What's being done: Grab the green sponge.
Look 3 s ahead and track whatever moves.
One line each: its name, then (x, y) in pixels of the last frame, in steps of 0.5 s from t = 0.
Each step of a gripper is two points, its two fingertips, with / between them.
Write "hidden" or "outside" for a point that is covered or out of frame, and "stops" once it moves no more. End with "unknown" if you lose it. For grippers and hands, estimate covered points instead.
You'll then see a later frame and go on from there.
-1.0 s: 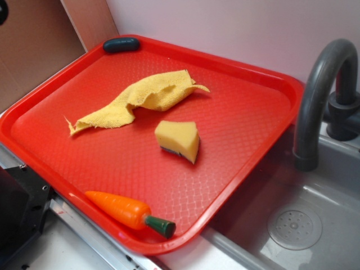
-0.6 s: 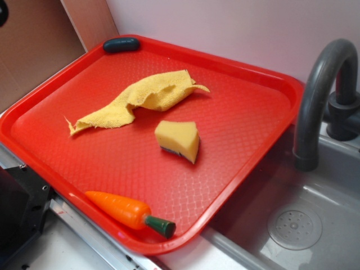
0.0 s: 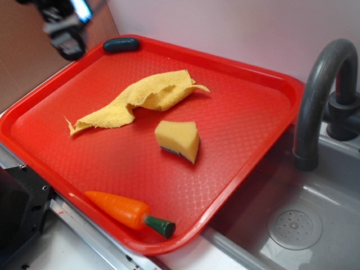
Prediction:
yellow sponge with green underside: (178, 141) (178, 141) (178, 141) (178, 142) (173, 127) (159, 86) (151, 62)
robot's right gripper: (87, 21)/(84, 48) (174, 75)/(149, 105) (194, 110)/(166, 139) (193, 129)/(172, 161) (200, 143)/(181, 171) (191, 138)/(181, 157) (137, 29)/(142, 40)

